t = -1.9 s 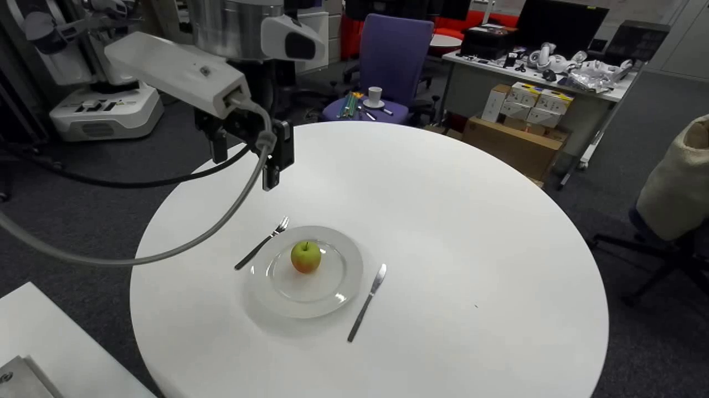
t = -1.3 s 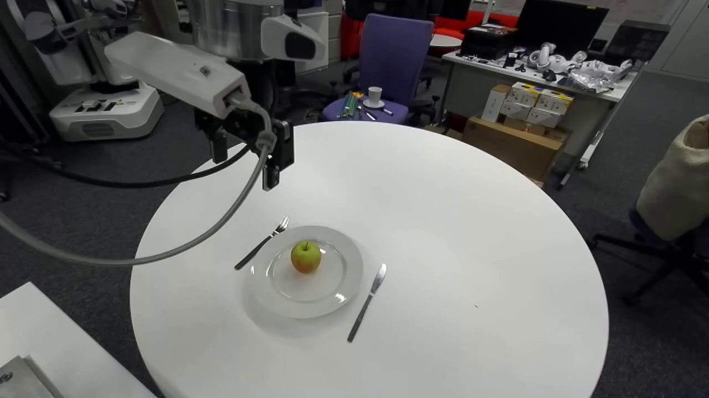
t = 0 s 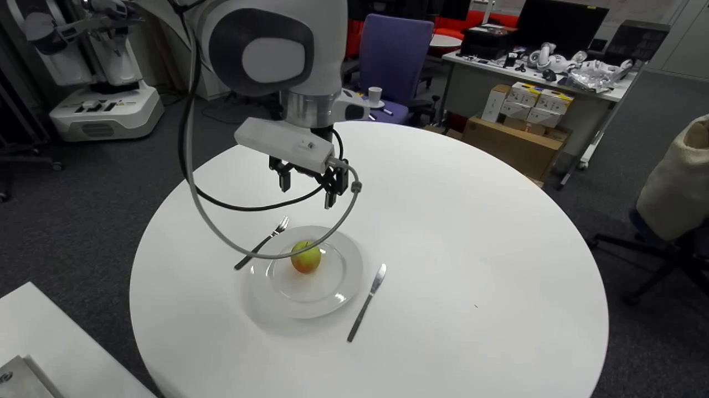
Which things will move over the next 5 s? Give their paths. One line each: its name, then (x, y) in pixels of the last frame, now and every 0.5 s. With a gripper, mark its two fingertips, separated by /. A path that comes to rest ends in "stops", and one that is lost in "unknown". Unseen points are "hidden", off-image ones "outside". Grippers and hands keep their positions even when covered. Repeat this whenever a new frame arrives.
green-red apple: (306, 256) (306, 256) (306, 256) (306, 256) (306, 256) (306, 256) (306, 256) (305, 258) (305, 256) (312, 232) (305, 191)
gripper: (329, 207)/(289, 192) (324, 208)/(285, 193) (321, 226)/(284, 210) (317, 250)/(282, 235) (326, 249)/(292, 237) (324, 257)/(291, 244) (322, 262)/(290, 248) (319, 266)/(290, 254) (317, 266)/(293, 255) (325, 241)/(301, 233) (316, 197)/(293, 190)

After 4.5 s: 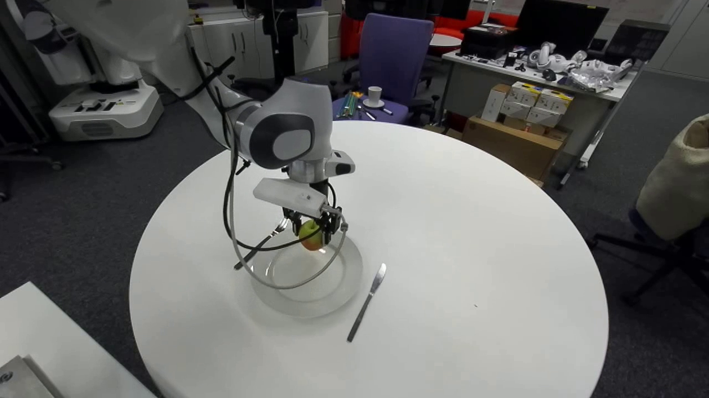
green-red apple: (312, 235) (305, 192) (297, 179) (298, 186) (300, 192) (301, 198) (302, 200) (303, 201) (306, 200) (310, 197) (313, 196)
gripper: (325, 244)/(300, 235) (317, 199)/(294, 192) (309, 187)/(286, 179) (304, 192)/(283, 184) (309, 203)/(287, 197) (312, 204)/(291, 198) (312, 203)/(291, 197) (314, 207)/(293, 202) (317, 206)/(295, 202) (321, 203)/(299, 199) (326, 202)/(300, 197)

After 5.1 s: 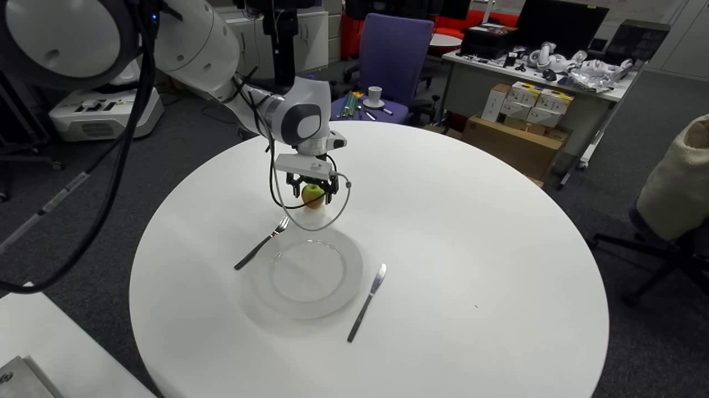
gripper: (327, 203)/(299, 197) (329, 195)/(301, 189) (300, 182)/(270, 175) (265, 207)/(233, 197) (253, 206)/(220, 196) (250, 210)/(216, 199) (249, 211)/(216, 201) (247, 220)/(215, 208) (243, 232)/(222, 221) (252, 243)/(234, 233) (257, 248)/(242, 239)

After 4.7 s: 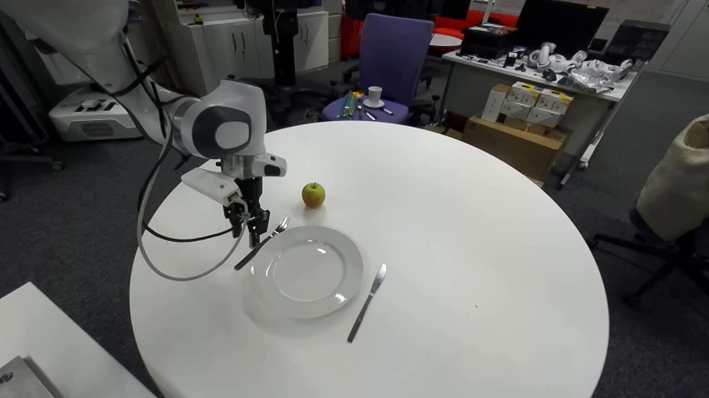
gripper: (255, 246)/(238, 237) (258, 247)/(244, 240) (259, 248)/(247, 241) (258, 248)/(246, 241) (254, 253)/(242, 246) (252, 257)/(240, 251) (253, 258)/(241, 251) (253, 260)/(239, 253) (252, 262)/(240, 255) (247, 259)/(246, 258) (249, 259)/(245, 257)

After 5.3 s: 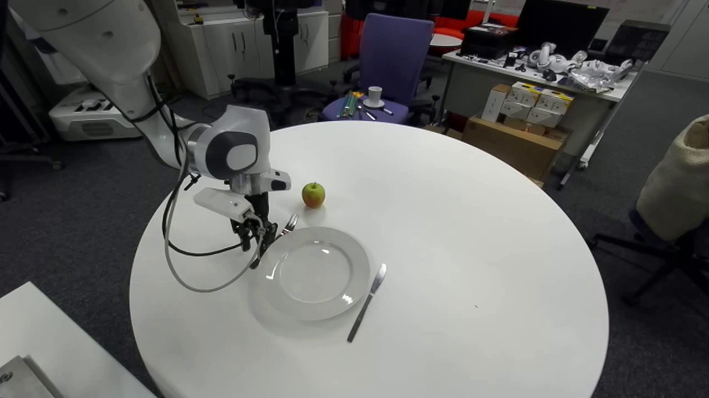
metal fork: (276, 240) (276, 241) (276, 241) (273, 240) (272, 239) (273, 238) (280, 227) (287, 239) (293, 254) (301, 264) (311, 268)
gripper: (262, 257)/(248, 250) (276, 253)/(249, 243) (275, 250)/(255, 243) (274, 248)/(261, 244) (271, 246)/(267, 244) (273, 245)/(268, 244) (279, 236)/(275, 234) (288, 240)/(283, 238) (291, 261)/(286, 258) (297, 277)/(291, 274) (311, 279)/(305, 276)

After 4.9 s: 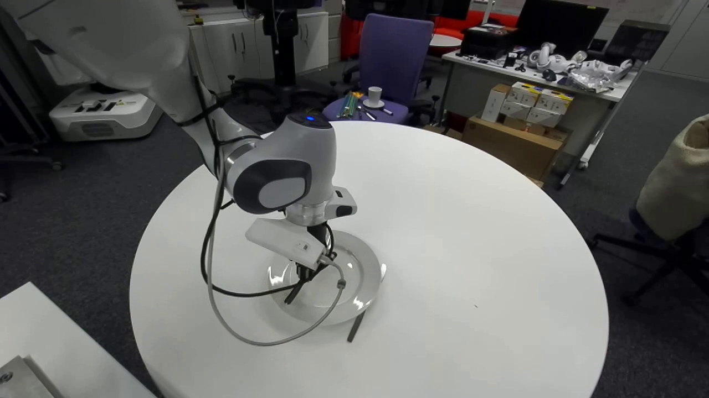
gripper: (309, 279)/(303, 277) (318, 277)/(312, 275) (317, 273)/(312, 271) (317, 272)/(312, 270) (323, 274)/(303, 265) (334, 269)/(301, 256) (355, 278)/(321, 262) (377, 306)/(340, 286) (399, 332)/(360, 308) (413, 336)/(379, 311) (434, 317)/(402, 294)

